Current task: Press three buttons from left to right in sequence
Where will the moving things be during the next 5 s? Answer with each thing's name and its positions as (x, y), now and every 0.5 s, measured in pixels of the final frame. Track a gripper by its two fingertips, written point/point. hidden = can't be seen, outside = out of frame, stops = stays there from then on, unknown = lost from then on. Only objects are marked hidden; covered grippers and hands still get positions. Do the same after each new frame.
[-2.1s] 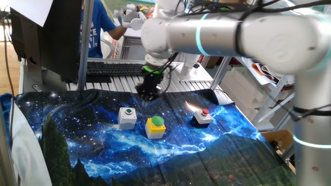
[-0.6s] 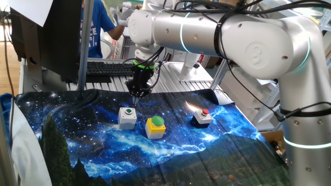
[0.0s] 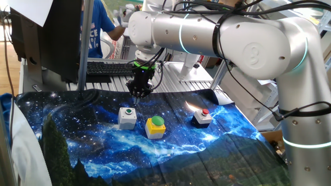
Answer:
black robot gripper: (135, 105)/(137, 105) (134, 105)/(136, 106) (133, 104)/(135, 104) (129, 102)/(130, 103) (127, 103)/(128, 103) (126, 104)/(127, 104) (126, 106)/(127, 106) (126, 107)/(127, 108) (126, 109)/(128, 110) (127, 111)/(129, 111) (128, 112)/(129, 112)

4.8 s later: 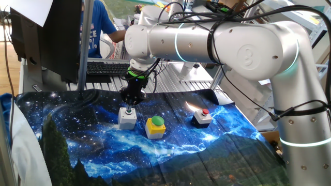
black robot gripper: (128, 112)/(129, 112) (127, 112)/(129, 113) (125, 110)/(126, 110) (128, 99)/(130, 100) (132, 92)/(133, 93) stops

